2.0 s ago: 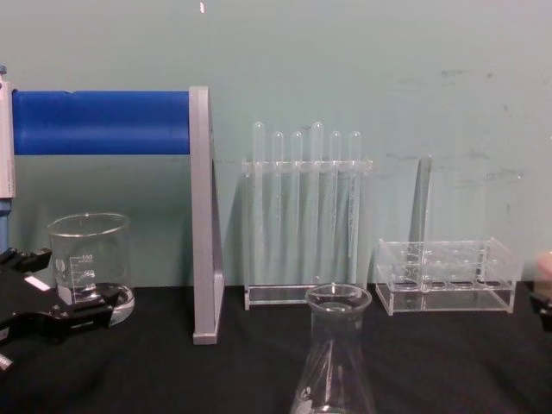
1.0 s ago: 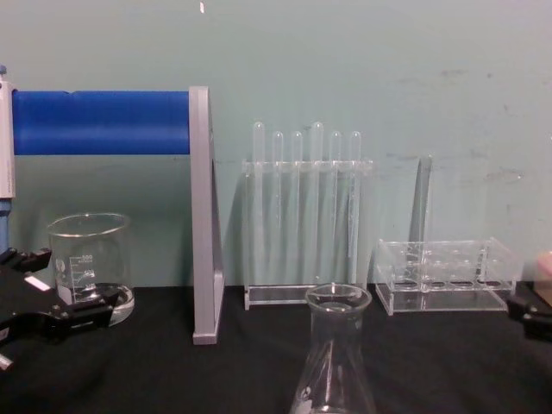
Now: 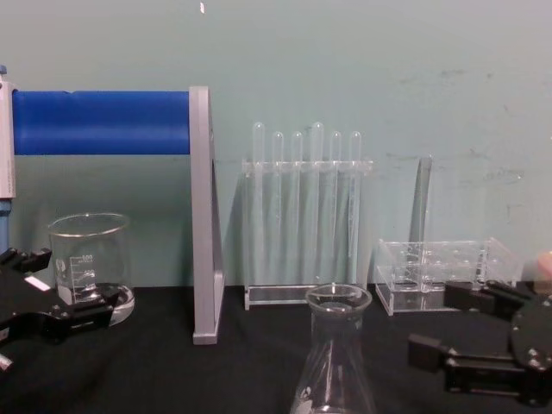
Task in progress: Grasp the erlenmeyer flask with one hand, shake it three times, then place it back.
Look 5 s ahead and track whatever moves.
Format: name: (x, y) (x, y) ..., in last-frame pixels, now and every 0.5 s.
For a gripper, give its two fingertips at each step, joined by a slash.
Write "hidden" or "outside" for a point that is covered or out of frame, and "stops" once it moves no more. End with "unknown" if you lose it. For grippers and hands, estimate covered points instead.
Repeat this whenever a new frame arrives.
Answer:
glass erlenmeyer flask: (334, 392) (334, 392) (334, 392) (334, 392) (334, 392) (334, 392) (334, 392) (334, 392) (335, 392) (352, 361) (395, 284)
robot's right gripper: (411, 344)/(447, 290) (360, 353)/(389, 300) (324, 346)/(354, 296) (309, 345)/(340, 295) (303, 349)/(334, 298) (303, 350)/(335, 298) (304, 349)/(335, 298) (305, 343)/(330, 302) (311, 333)/(326, 310) (314, 324)/(329, 302) (366, 218)/(388, 206)

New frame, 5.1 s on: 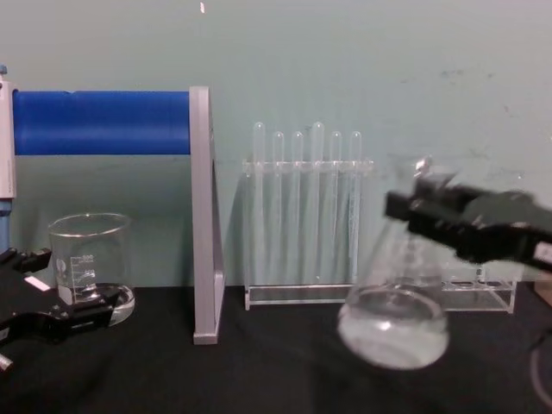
glass erlenmeyer flask: (404, 269) (508, 244) (515, 246) (435, 268) (342, 299) (357, 294) (471, 257) (469, 254) (392, 274) (344, 287) (418, 270)
robot's right gripper: (392, 198)/(417, 187) (497, 174)/(527, 167) (504, 176)/(535, 169) (429, 189)/(455, 179) (304, 231)/(328, 211) (308, 221)/(332, 202) (451, 178)/(478, 168) (513, 178)/(542, 170) (403, 196)/(429, 184) (301, 218)/(326, 201) (358, 200)/(382, 186)

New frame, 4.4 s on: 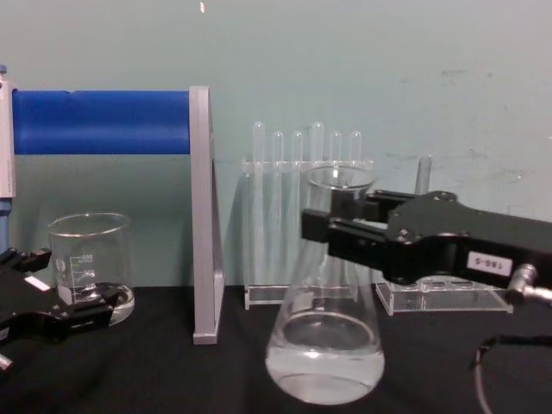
glass erlenmeyer flask: (329, 290) (404, 274) (478, 258) (550, 241) (473, 259) (393, 279) (362, 288) (461, 266) (539, 251) (491, 265) (414, 286)
robot's right gripper: (310, 217)/(334, 200) (335, 206)/(360, 191) (467, 181)/(493, 171) (544, 178)/outside (479, 186)/(506, 177) (347, 217)/(370, 202) (316, 222)/(340, 206) (442, 195)/(466, 185) outside (534, 187)/outside (409, 212)/(433, 201)

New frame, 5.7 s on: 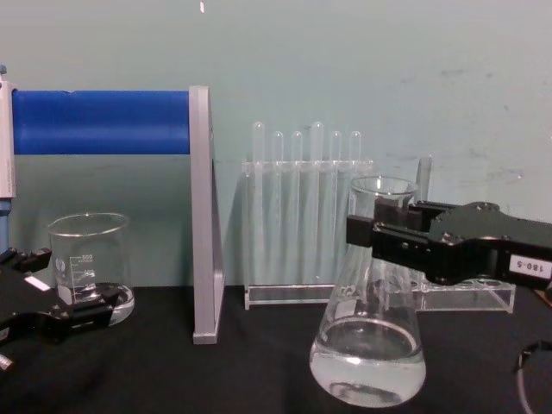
glass erlenmeyer flask: (373, 298) (371, 299) (368, 332) (366, 366) (363, 378) (362, 385) (363, 389) stops
robot's right gripper: (352, 223)/(376, 209) (350, 225)/(373, 211) (348, 262)/(370, 245) (344, 299)/(364, 280) (340, 316)/(359, 295) (338, 323)/(356, 302) (341, 329)/(359, 308) (341, 333)/(358, 312) (341, 334)/(359, 313) (341, 334)/(359, 313) (338, 340)/(361, 311)

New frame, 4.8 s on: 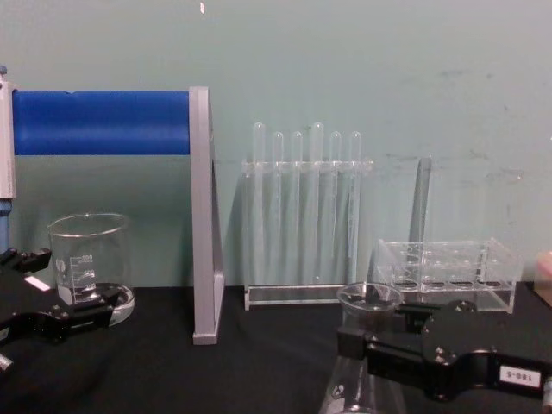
robot's right gripper: (341, 334)/(359, 313) (332, 347)/(367, 305) (331, 350)/(370, 302) (330, 361)/(368, 312) (353, 369)/(389, 317) (439, 302)/(476, 259) (485, 191)/(540, 179) (493, 283)/(550, 271) (495, 304)/outside stops

